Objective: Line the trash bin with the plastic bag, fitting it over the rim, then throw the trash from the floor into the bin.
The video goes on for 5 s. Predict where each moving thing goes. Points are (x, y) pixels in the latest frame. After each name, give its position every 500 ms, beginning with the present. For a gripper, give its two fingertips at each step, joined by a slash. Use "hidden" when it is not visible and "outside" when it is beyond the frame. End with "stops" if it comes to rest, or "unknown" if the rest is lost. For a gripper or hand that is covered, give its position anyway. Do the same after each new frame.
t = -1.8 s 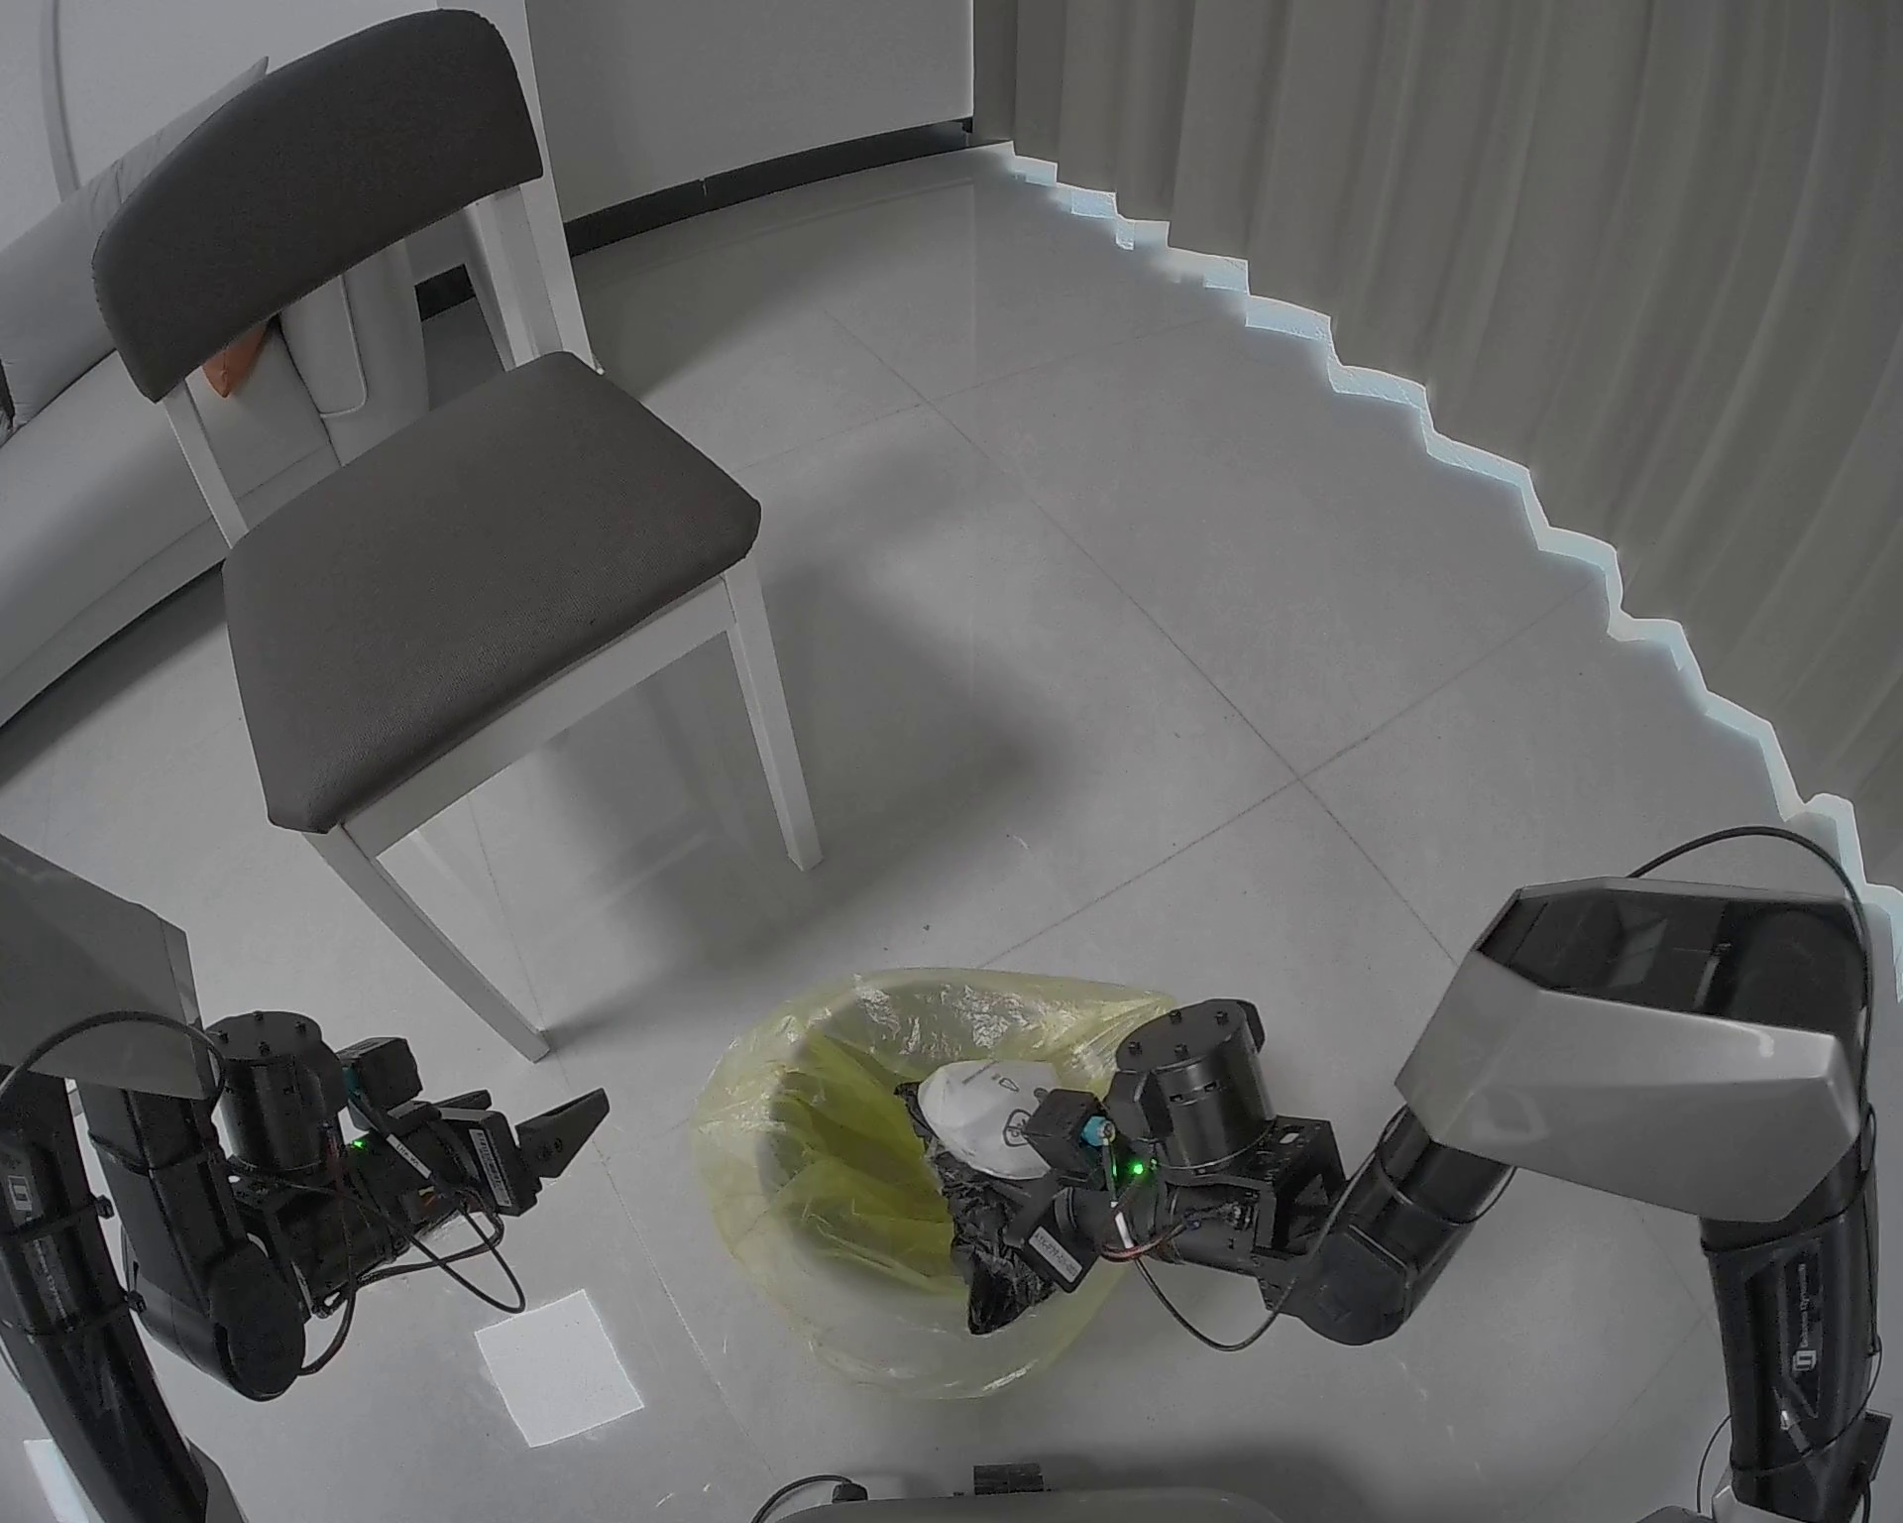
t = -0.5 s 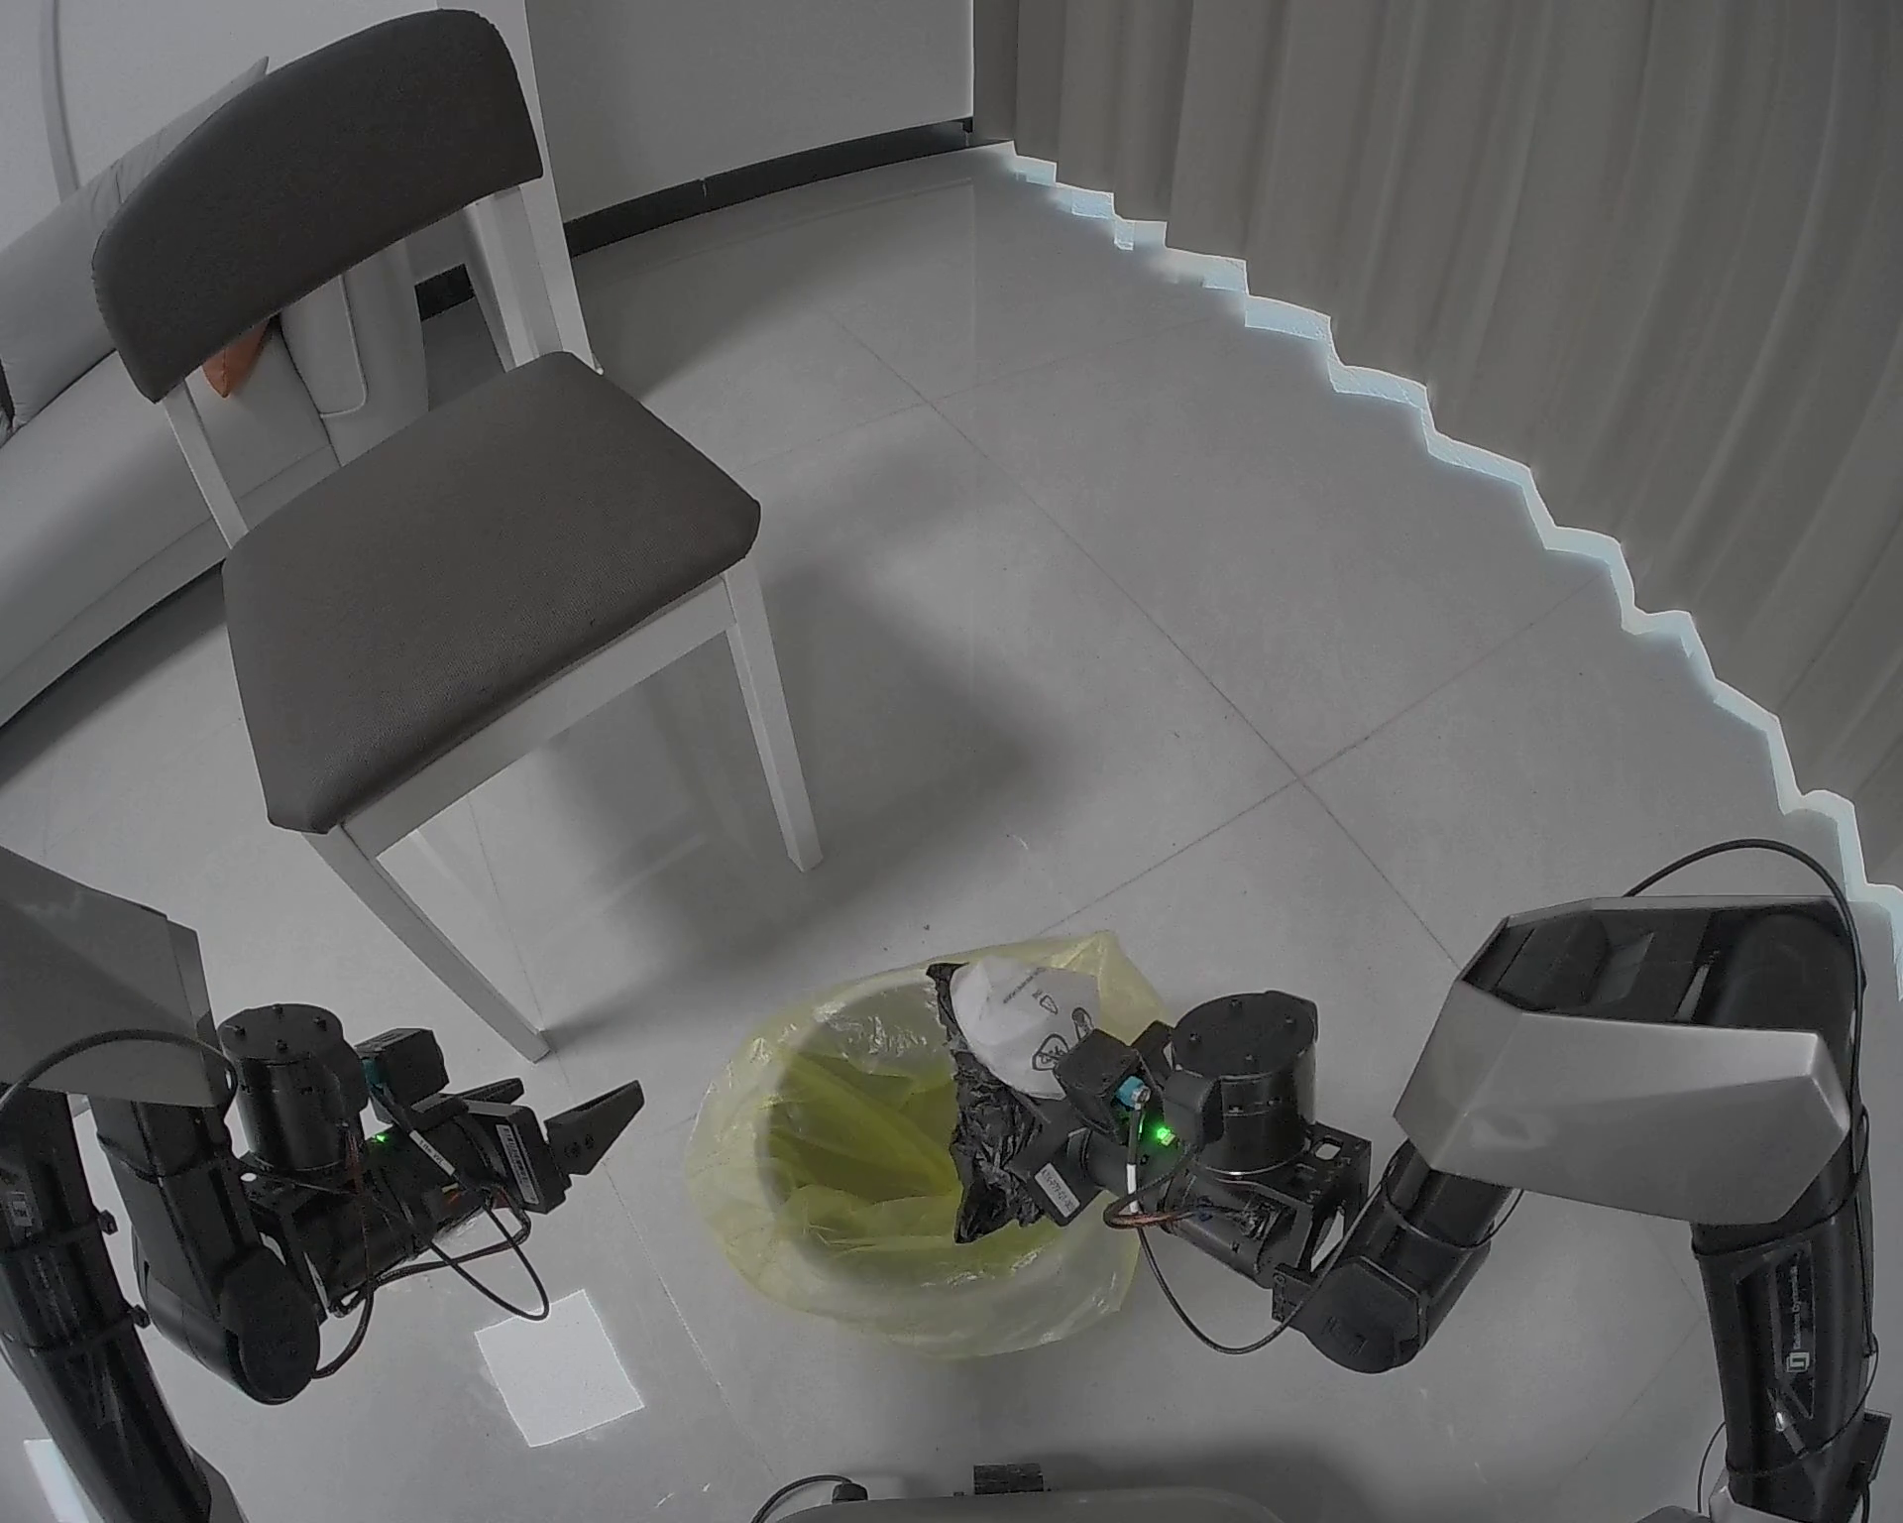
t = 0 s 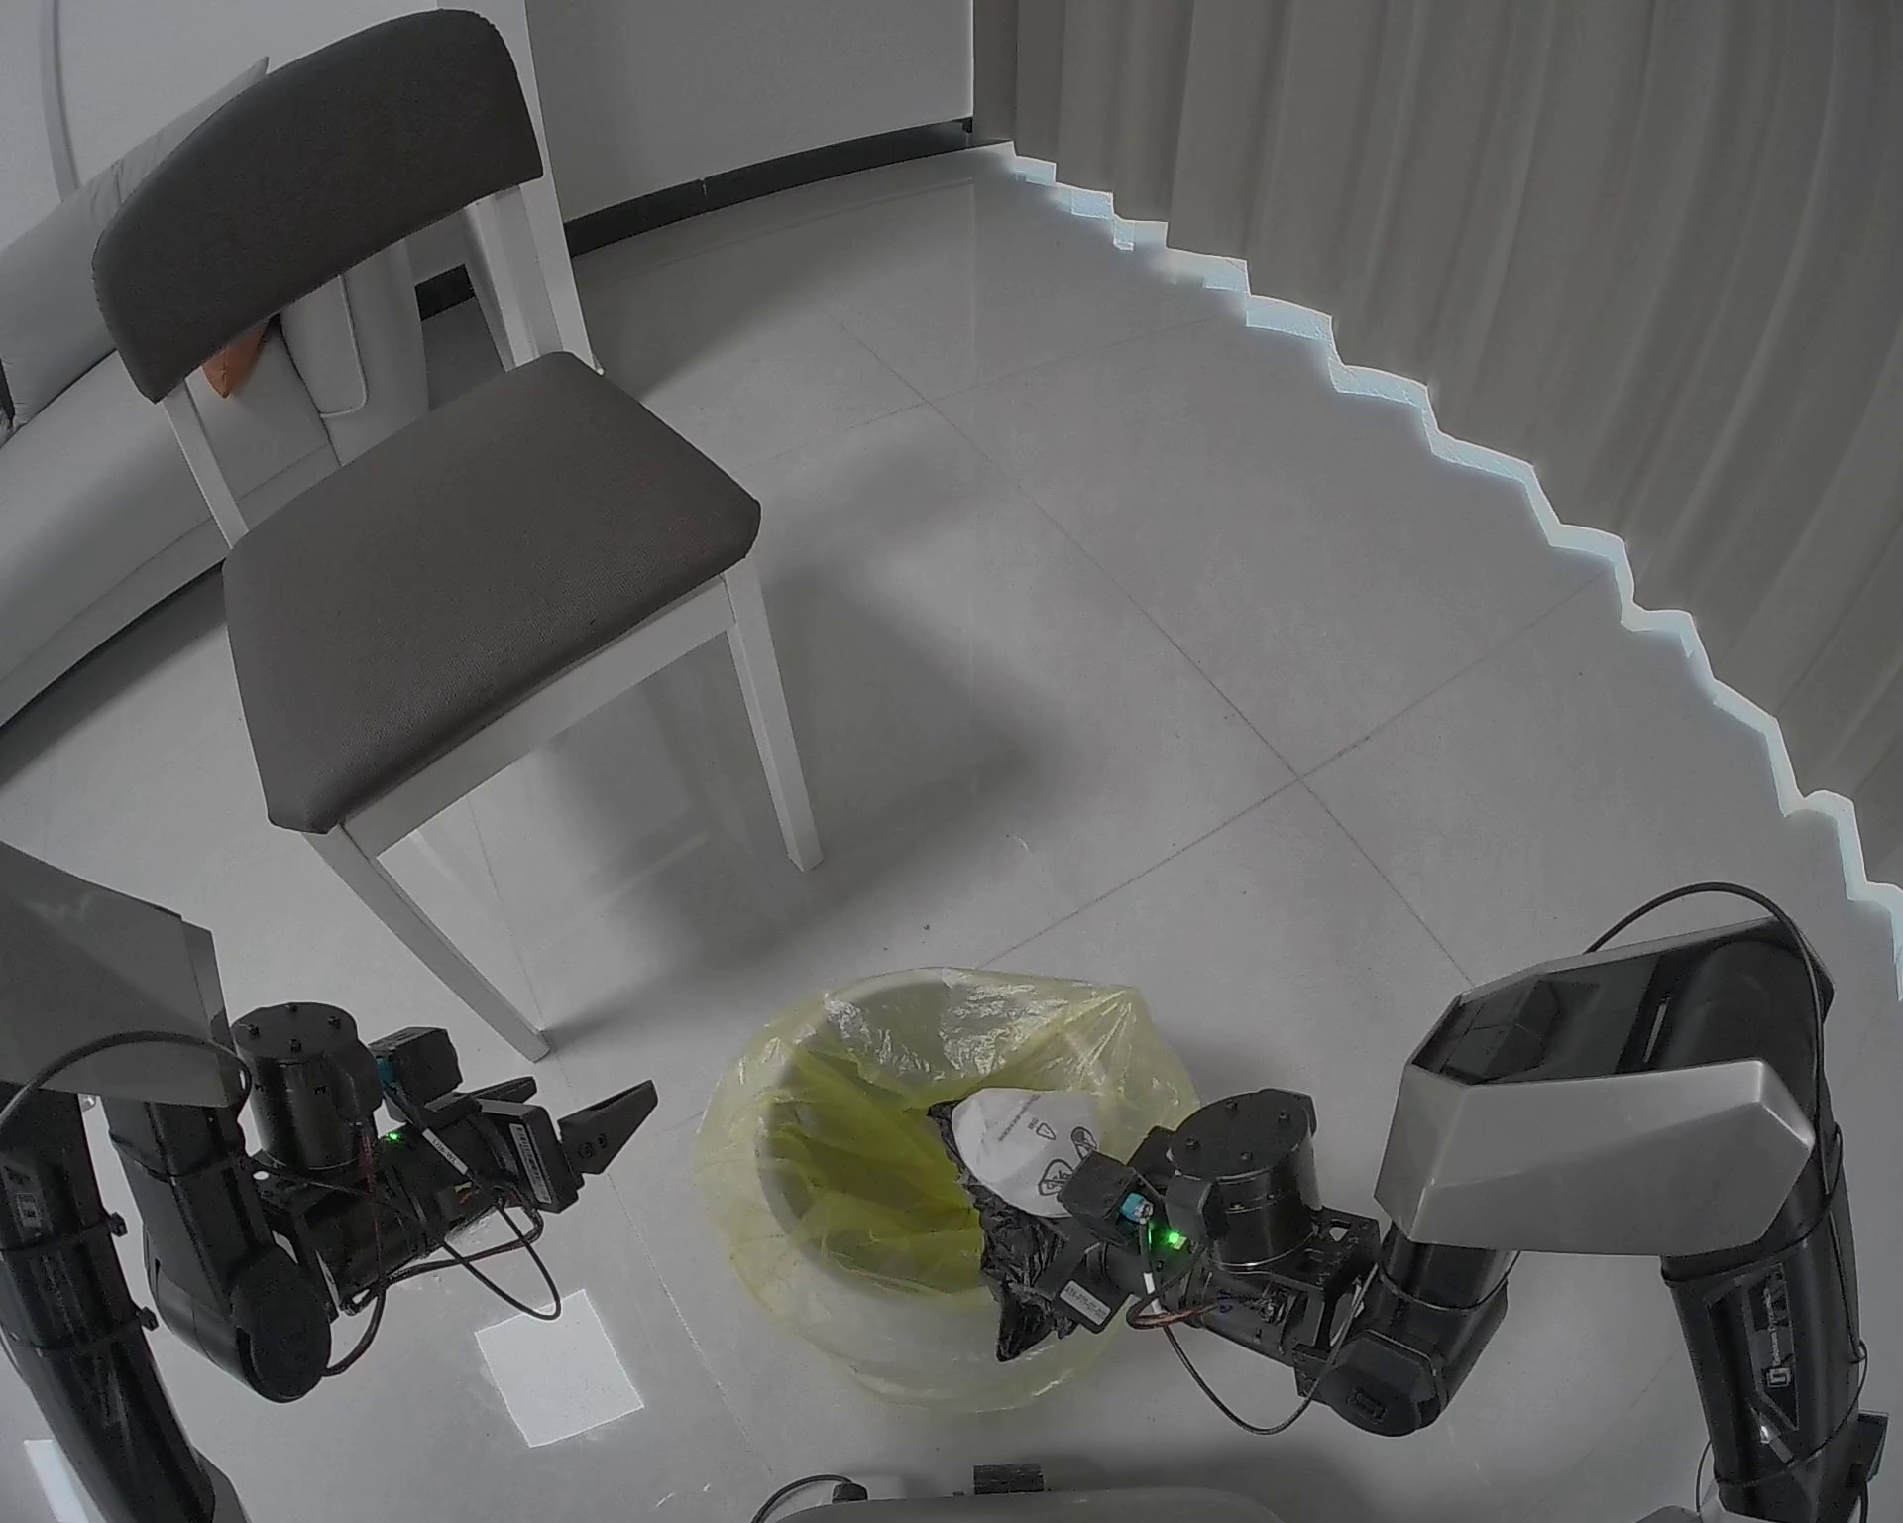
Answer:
yellow plastic bag: (940, 1181) (929, 1151) (921, 1133) (920, 1133) (922, 1133) (922, 1133) (922, 1133) (858, 1090) (842, 1068) (860, 1041) (874, 1023)
white trash bin: (937, 1145) (937, 1145) (937, 1145) (937, 1145) (937, 1145) (937, 1145) (937, 1145) (872, 1102) (852, 1077) (869, 1057) (883, 1044)
crumpled black wrapper with white label: (1029, 1208) (964, 1195) (925, 1187) (925, 1187) (925, 1187) (925, 1187) (925, 1187) (839, 1139) (825, 1104) (835, 1070) (842, 1050)
robot's left gripper: (539, 1094)/(654, 1106) (541, 1098)/(657, 1108) (540, 1096)/(656, 1105) (540, 1099)/(657, 1108) (532, 1094)/(654, 1101) (544, 1115)/(667, 1122) (546, 1125)/(669, 1132) (535, 1132)/(657, 1138) stops
robot's right gripper: (1023, 1192)/(1032, 1181) (955, 1220)/(1051, 1103) (977, 1210)/(1077, 1091) (1028, 1132)/(1146, 1046) (1028, 1049)/(1164, 1027) (999, 1016)/(1131, 995) (949, 1021)/(1075, 989) (990, 1019)/(1006, 1014) (1000, 1019)/(1016, 1014) (967, 1033)/(1086, 997) (972, 1016)/(1095, 973)

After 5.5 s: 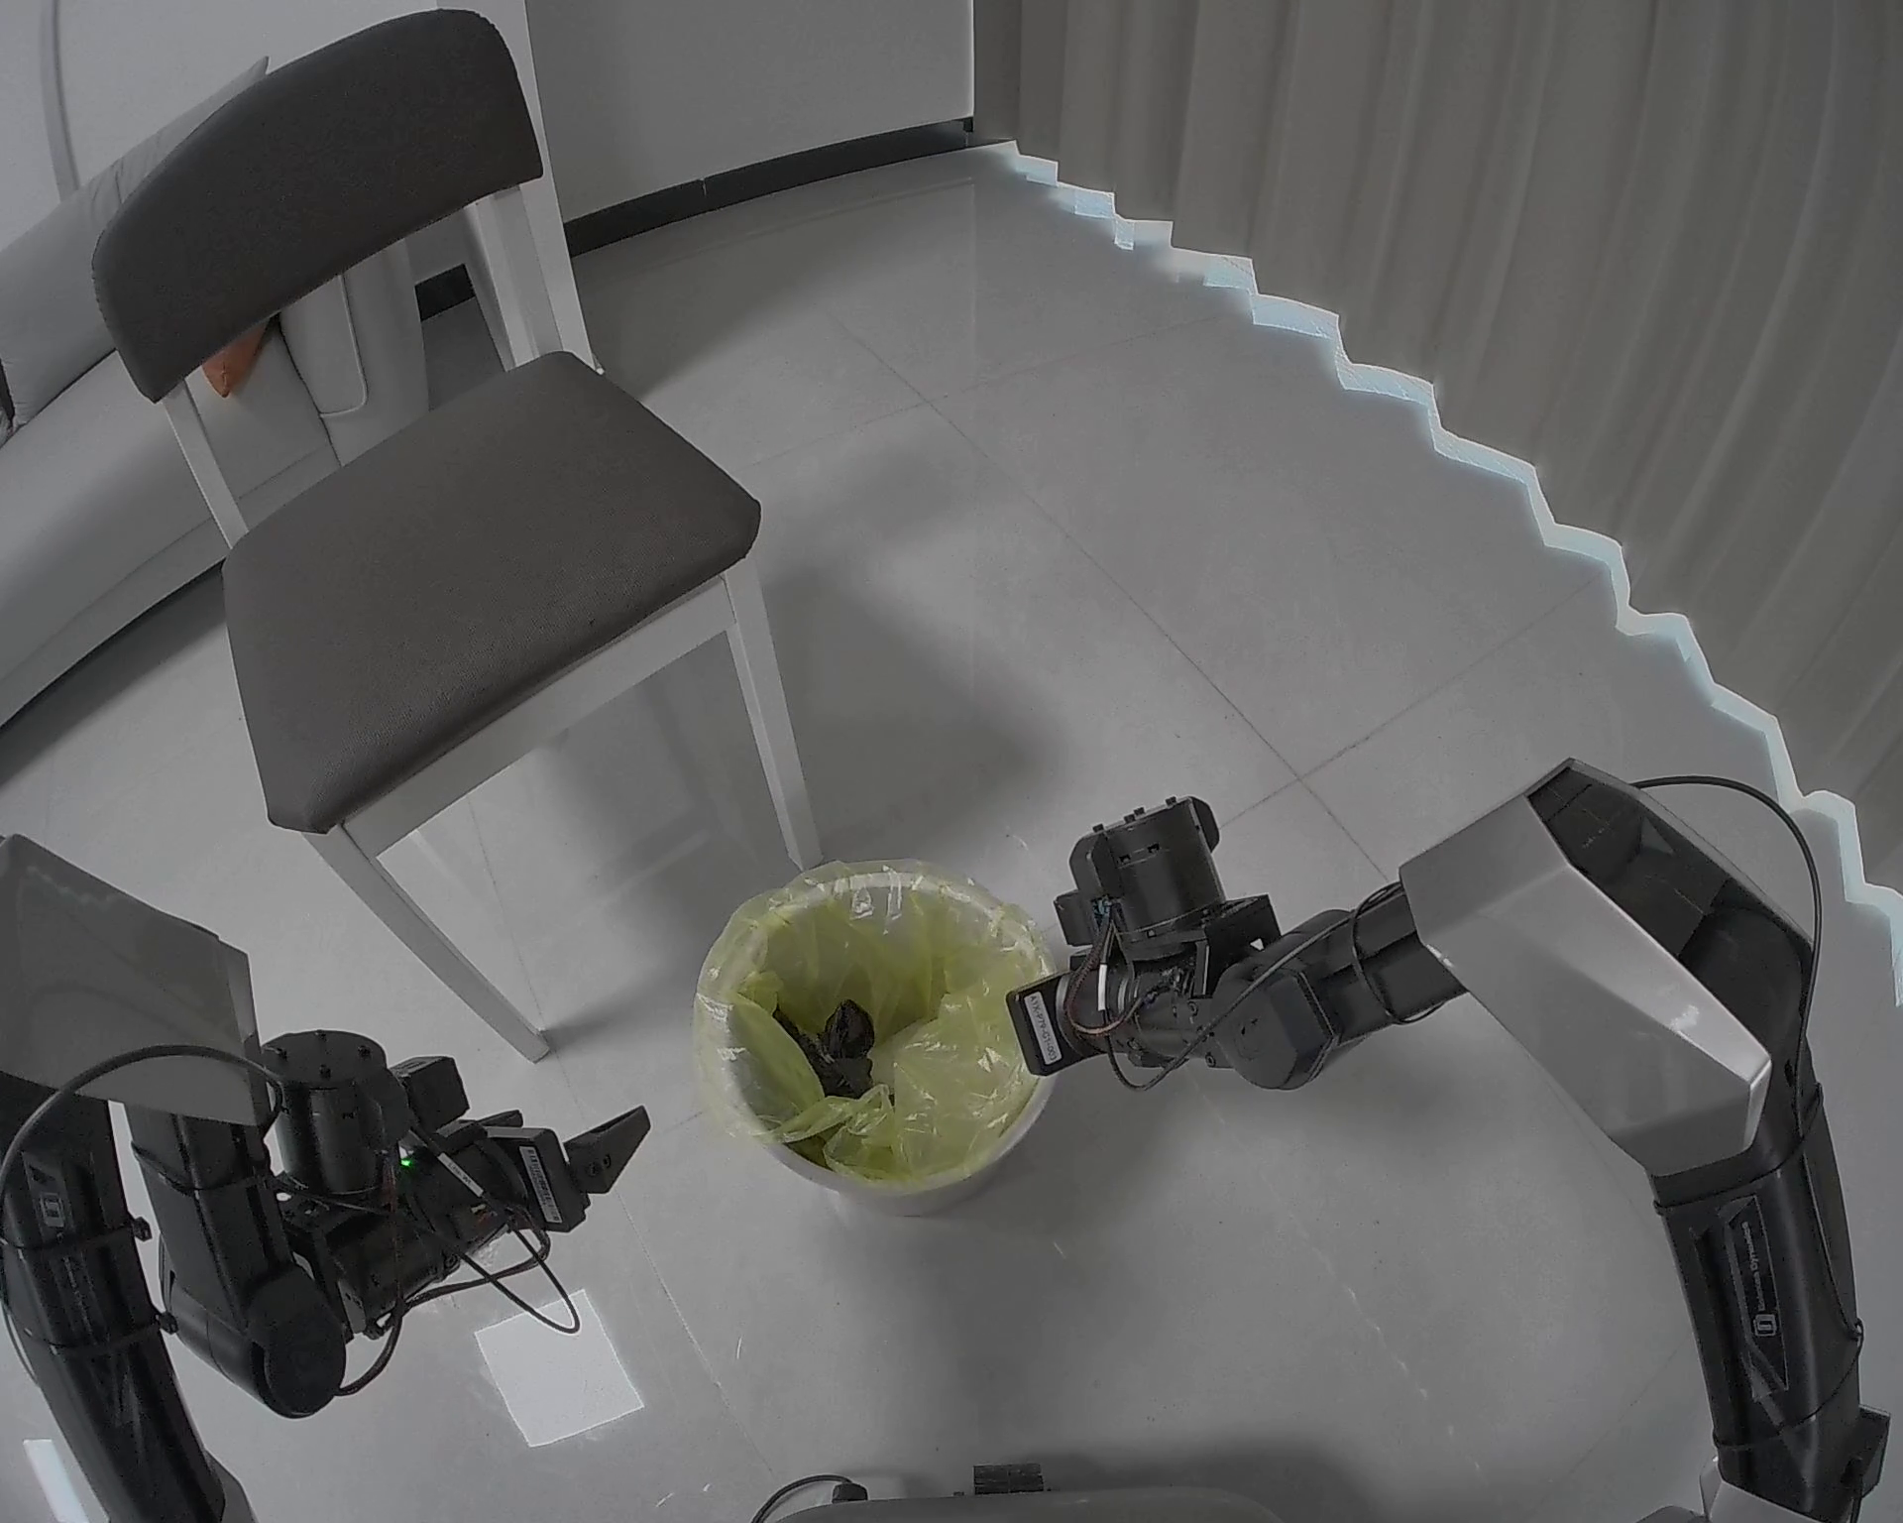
yellow plastic bag: (874, 1023) (887, 1019) (894, 1017) (894, 1017) (890, 1017) (888, 1017) (893, 1017) (908, 1021) (918, 1029) stops
crumpled black wrapper with white label: (842, 1050) (842, 1050) (842, 1050) (842, 1050) (842, 1050) (842, 1050) (850, 1041) (880, 1042) stops
robot's right gripper: (1031, 1005)/(1044, 1000) (1057, 980)/(1063, 978) (1161, 986)/(1167, 983) (1055, 993)/(1139, 959) (986, 1042)/(1113, 988) (1022, 1033)/(1067, 1013) (1047, 1017)/(1054, 1014) (1108, 1042)/(1115, 1039) (1113, 1112)/(1118, 1109) (1150, 1144)/(1156, 1141) (1119, 1175)/(1230, 1101)

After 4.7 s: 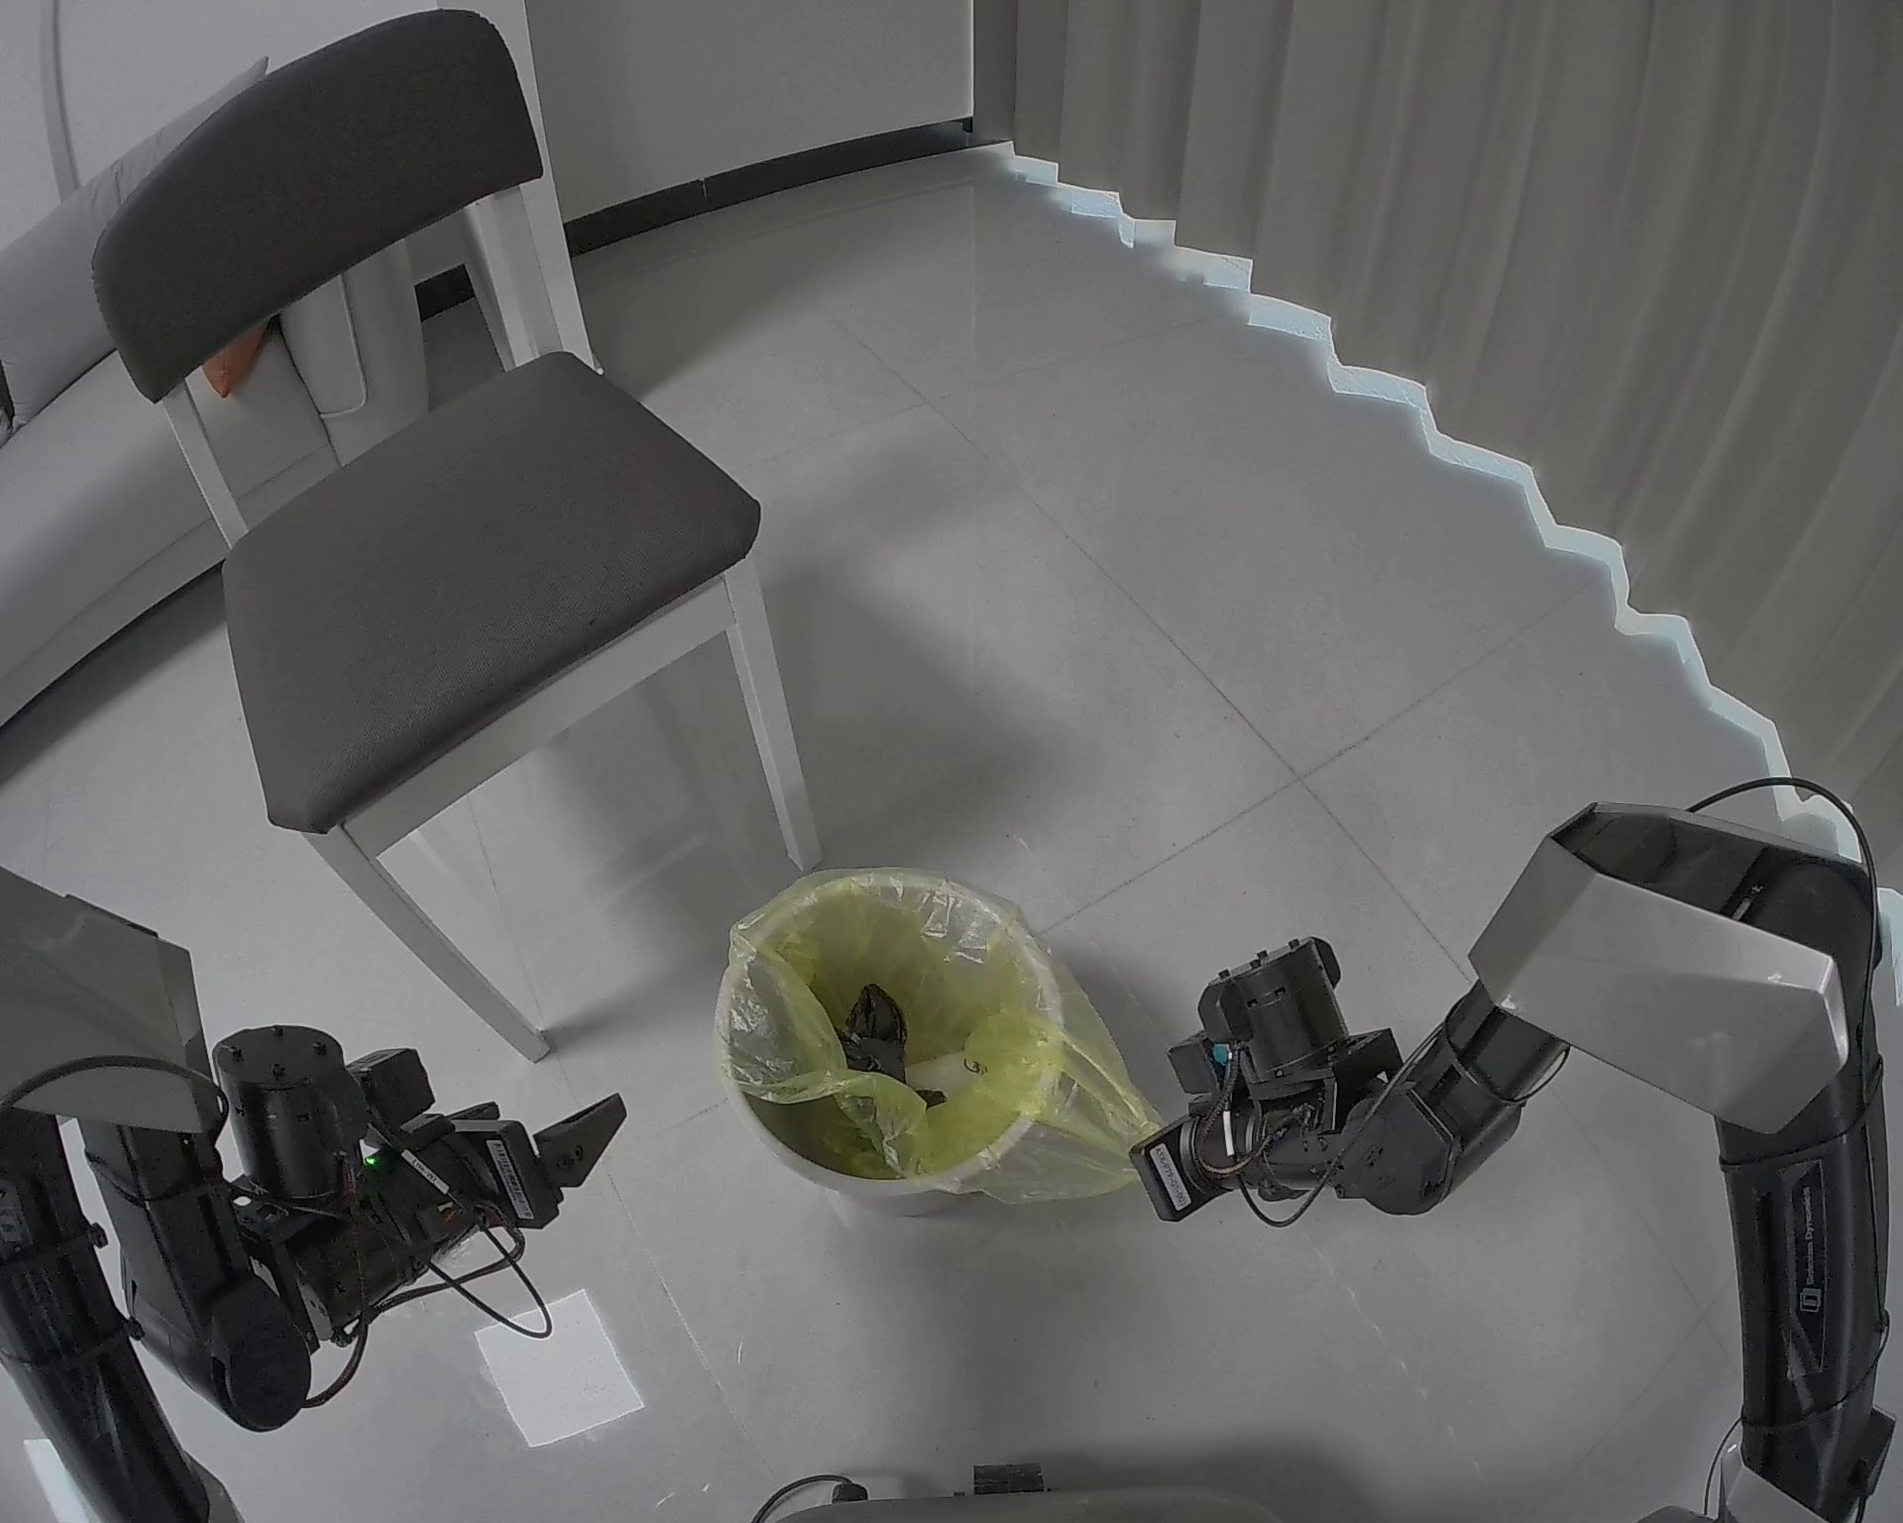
crumpled black wrapper with white label: (883, 1041) (877, 1038) (877, 1038) (877, 1038) (877, 1038) (877, 1038) (877, 1038) (856, 1039) (839, 1056) stops
robot's left gripper: (500, 1120)/(622, 1120) (500, 1118)/(621, 1117) (505, 1118)/(626, 1117) (472, 1107)/(591, 1097) (458, 1078)/(576, 1065) (457, 1081)/(575, 1067) (462, 1091)/(581, 1077) stops
robot's right gripper: (1139, 1154)/(1169, 1137) (1129, 1156)/(1242, 1070) (979, 1074)/(1105, 962) (816, 1125)/(930, 1015) (829, 1119)/(935, 1017) (826, 1116)/(927, 1021) (888, 1078)/(892, 1074) (827, 1110)/(831, 1105) (748, 1230)/(753, 1224) (745, 1253)/(750, 1248) (796, 1244)/(801, 1240)

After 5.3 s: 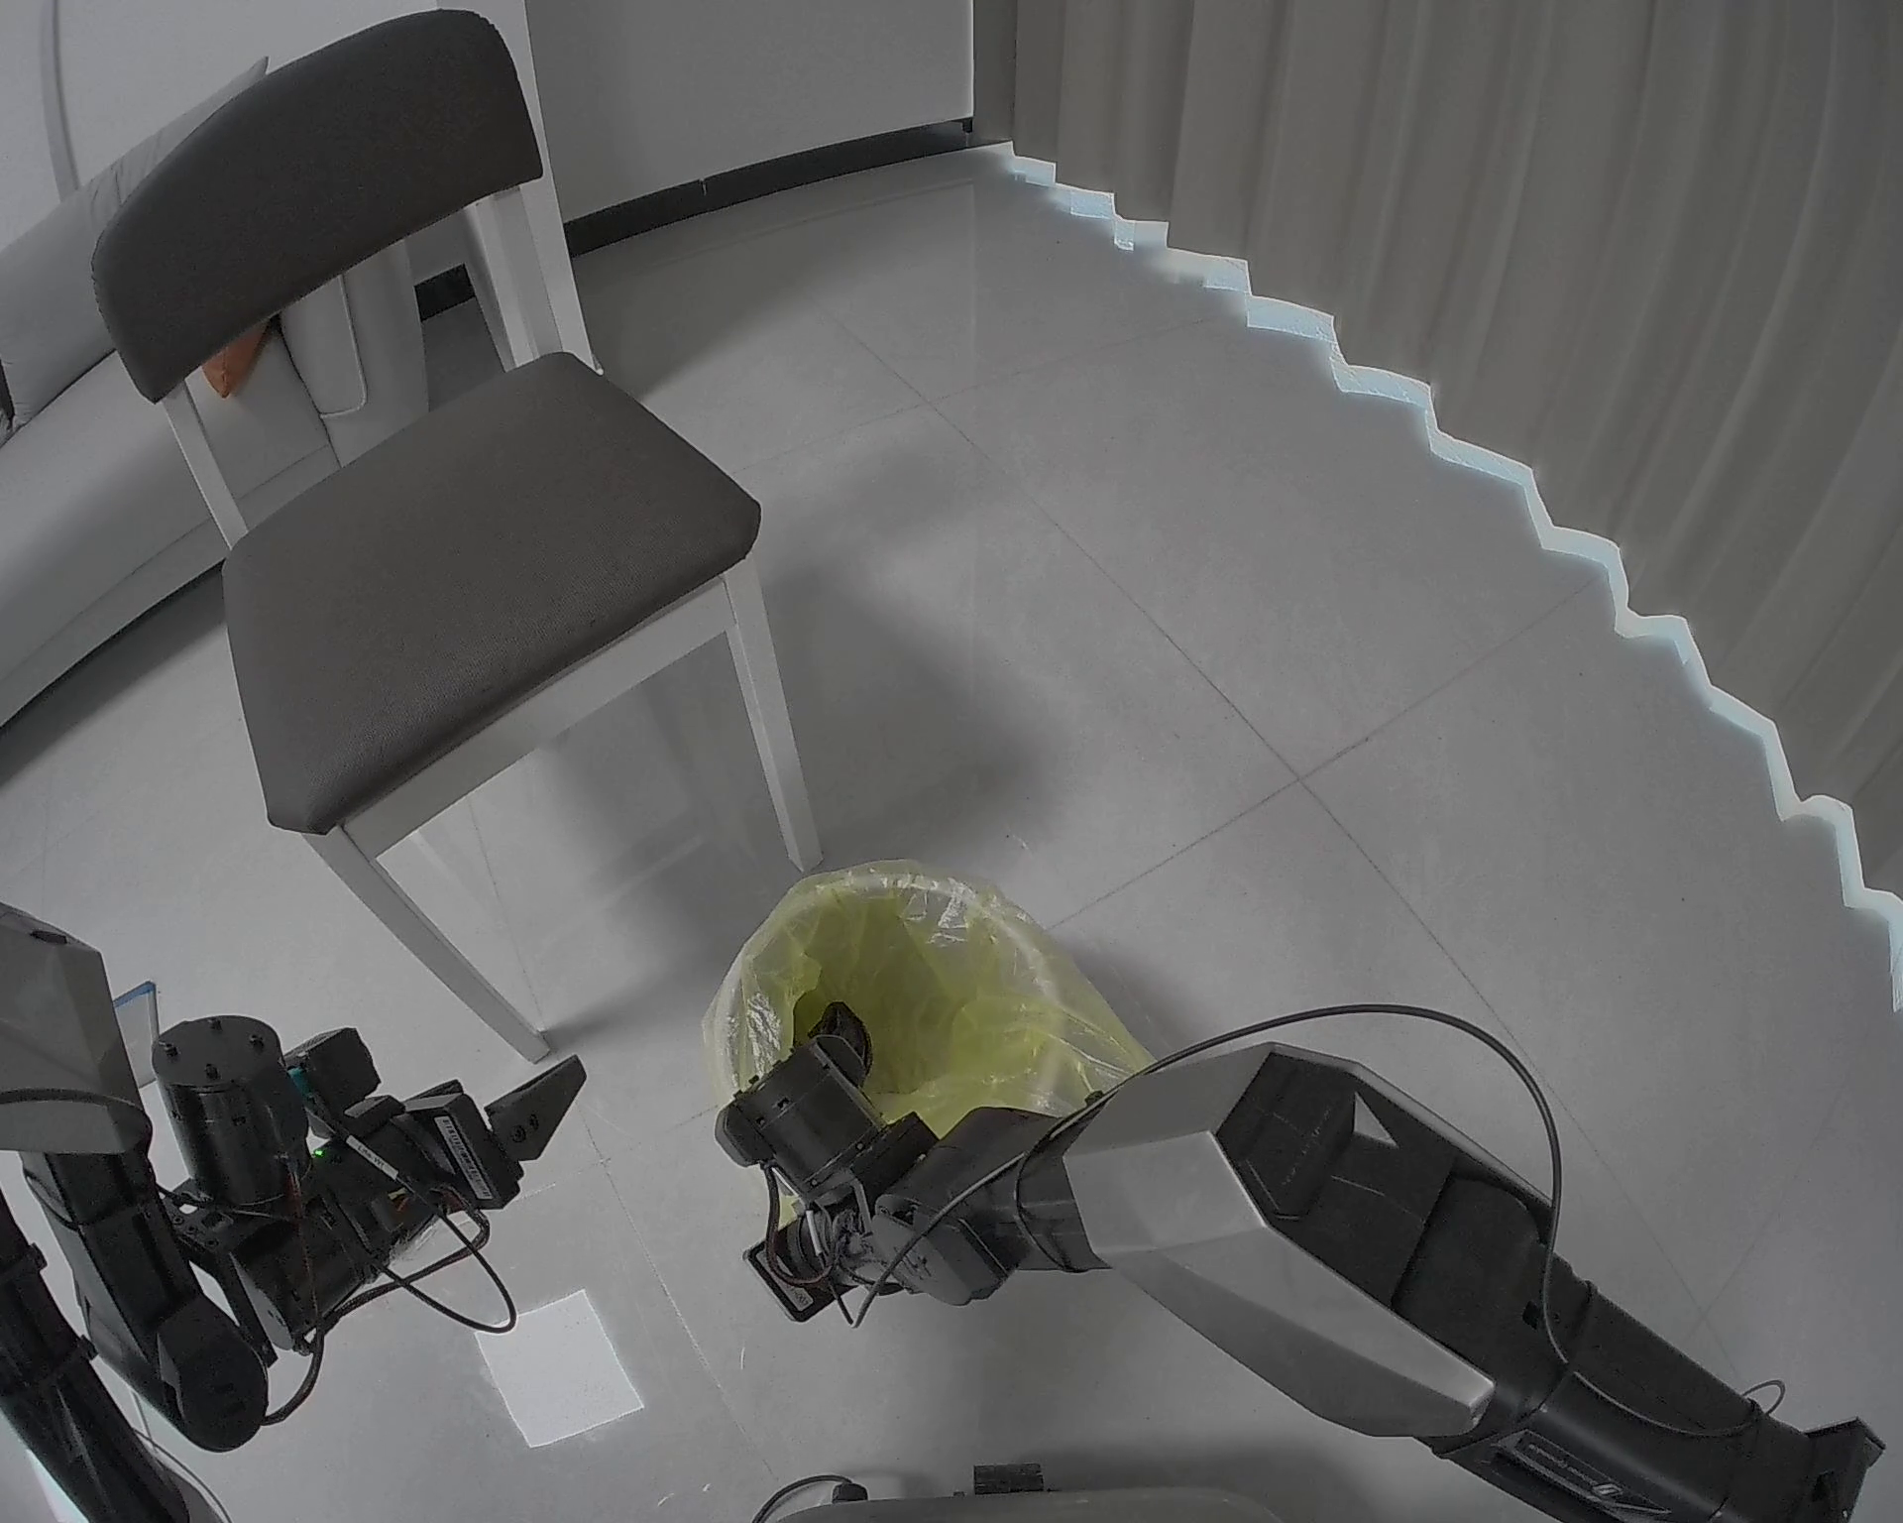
yellow plastic bag: (907, 1056) (919, 1044) (922, 1043) (923, 1050) (925, 1054) (925, 1047) (925, 1047) (926, 1049) (933, 1043) stops
robot's left gripper: (464, 1097)/(582, 1082) (465, 1099)/(582, 1082) (471, 1099)/(588, 1083) (468, 1097)/(585, 1081) (467, 1098)/(584, 1081) (469, 1104)/(585, 1086) (473, 1099)/(590, 1082) (472, 1089)/(589, 1072) (477, 1072)/(593, 1053) (518, 1021)/(641, 1012) (644, 945)/(773, 954)
robot's right gripper: (804, 1246)/(812, 1241) (725, 1275)/(842, 1195) (725, 1225)/(855, 1137) (846, 1102)/(971, 1033) (908, 1160)/(1029, 1088) (907, 1132)/(1034, 1059) (948, 1147)/(1074, 1074) (963, 1149)/(1082, 1086) (949, 1127)/(1072, 1060) (959, 1102)/(1091, 1028) (986, 1038)/(1133, 959)

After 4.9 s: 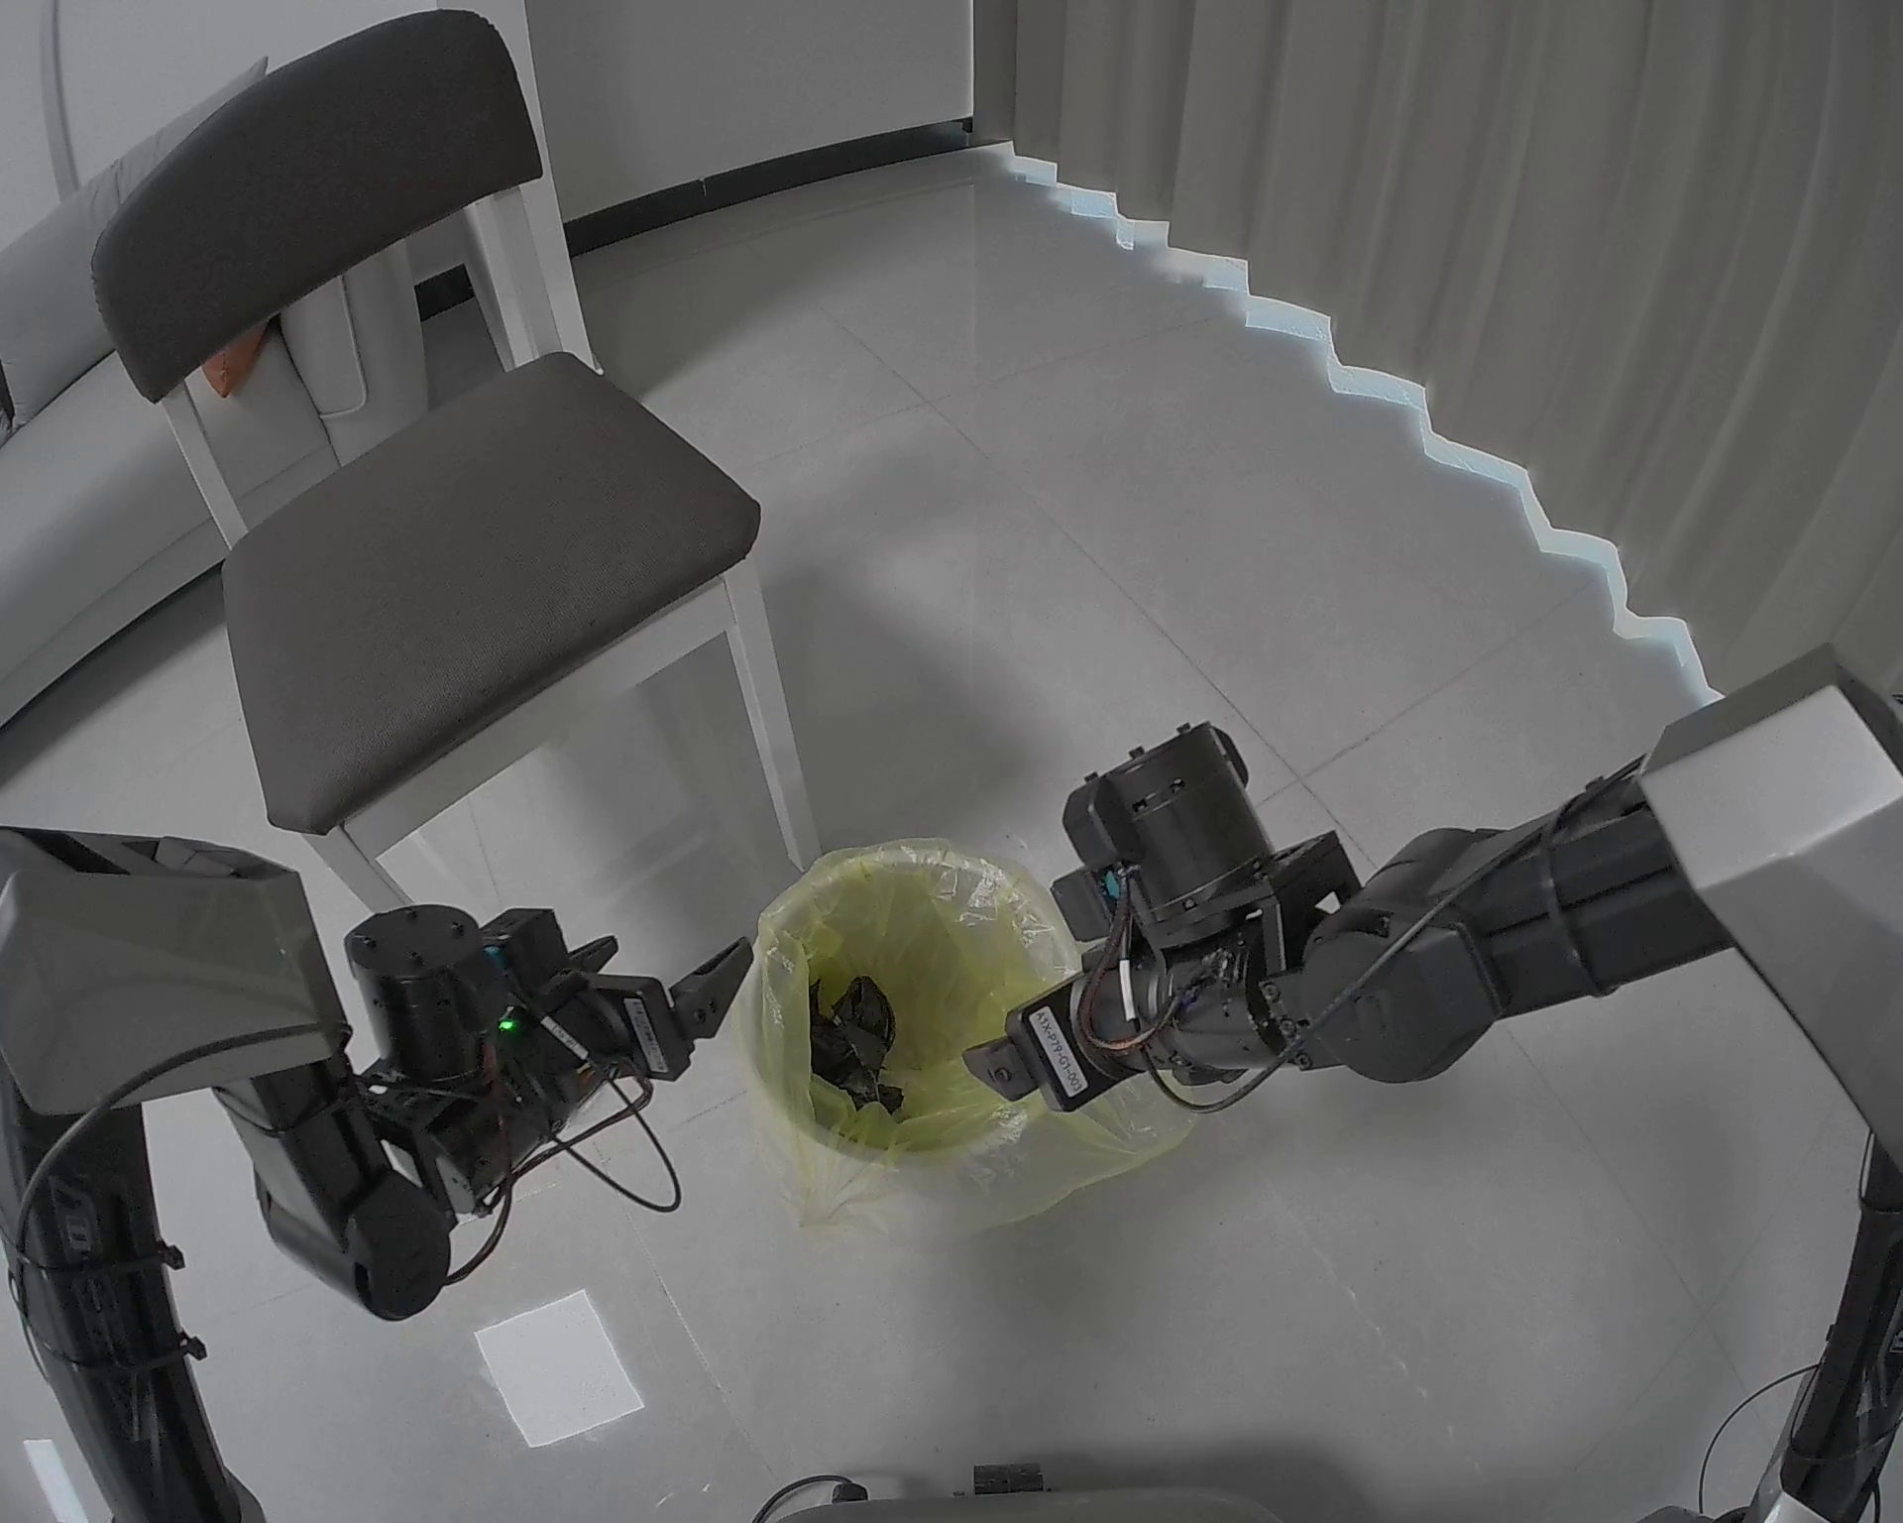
yellow plastic bag: (946, 1038) (946, 1038) (946, 1038) (946, 1037) (941, 1033) (929, 1029) (921, 1028) (917, 1031) stops
robot's left gripper: (619, 956)/(748, 964) (711, 958)/(836, 977) (732, 991)/(856, 1013) (794, 1003)/(802, 1004) (724, 1014)/(730, 1015) (658, 1035)/(664, 1036) (714, 1054)/(720, 1055) (737, 1074)/(743, 1076) (715, 1073)/(722, 1075) stops
robot's right gripper: (979, 1057)/(1124, 978) (1028, 978)/(1183, 903) (1060, 956)/(1216, 885) (1068, 942)/(1223, 874) (1072, 931)/(1225, 865) (1065, 938)/(1217, 872) (1058, 983)/(1208, 913) (1031, 1056)/(1175, 980) (953, 1090)/(1087, 1013) (997, 1150)/(1114, 1071) (998, 1167)/(1109, 1092)

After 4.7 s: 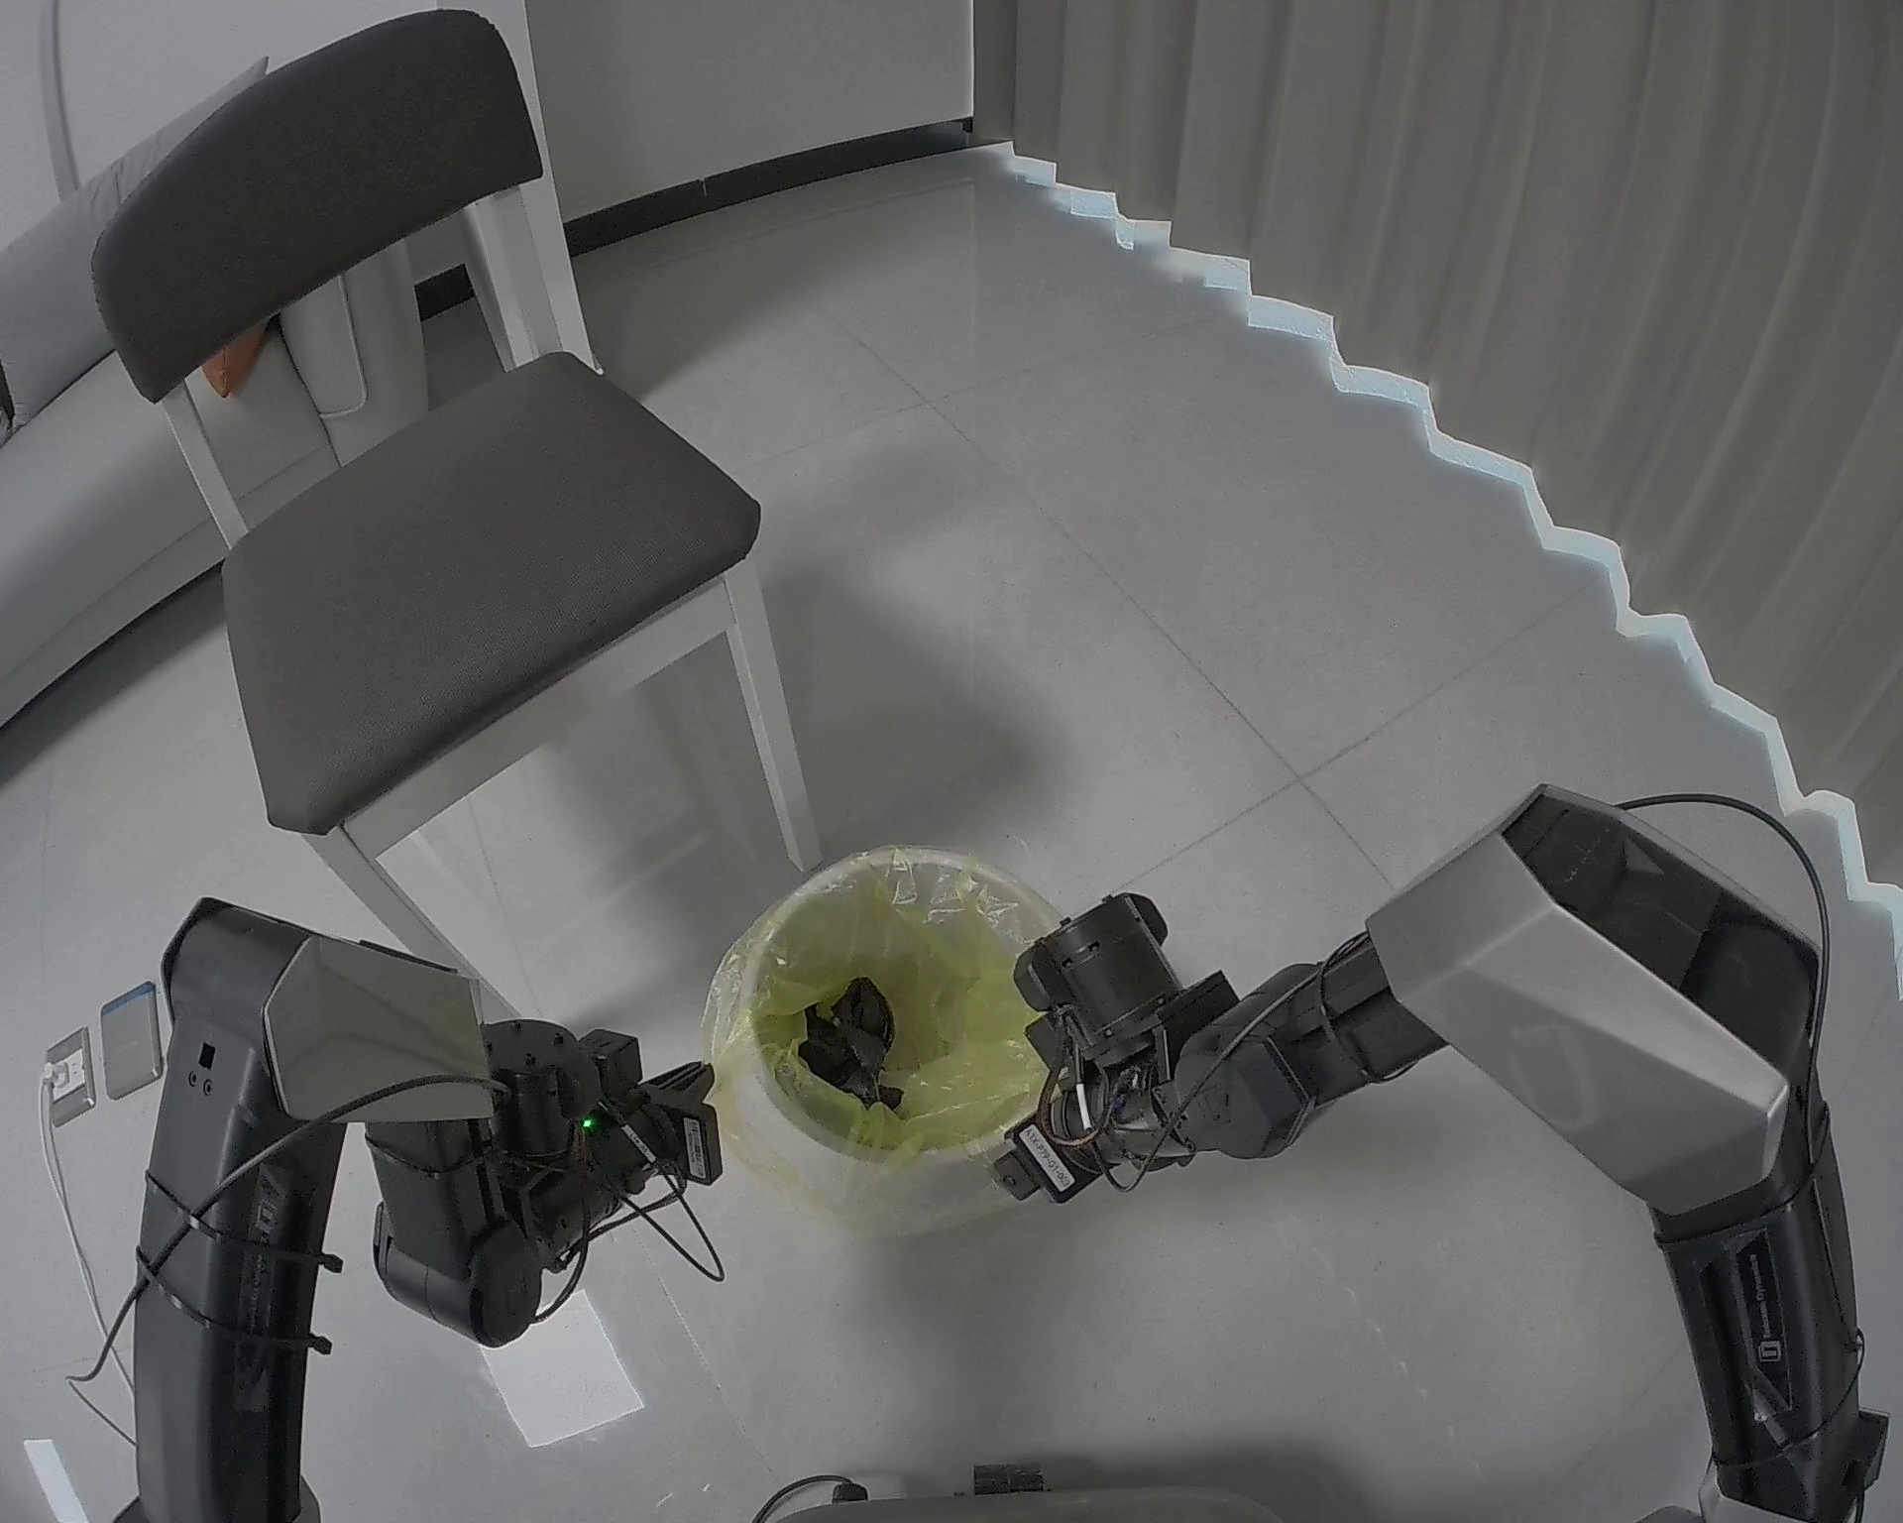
robot's left gripper: (708, 1078)/(713, 1080) (704, 1077)/(710, 1079) (680, 1085)/(686, 1087) (611, 1114)/(617, 1115) (701, 1101)/(706, 1102) (733, 1170)/(739, 1172) (737, 1154)/(743, 1156) (718, 1149)/(754, 1159) (605, 1157)/(715, 1182) (529, 1127)/(635, 1147) (460, 1019)/(569, 1033)
robot's right gripper: (1002, 1166)/(1117, 1086) (1002, 1178)/(1112, 1104) (1055, 1180)/(1172, 1097) (1149, 1146)/(1279, 1053) (1128, 1104)/(1260, 1016) (1049, 1102)/(1172, 1025) (1042, 1156)/(1156, 1083) (1046, 1172)/(1156, 1103) (1054, 1175)/(1164, 1105) (1112, 1187)/(1225, 1116) (1209, 1040)/(1346, 964)

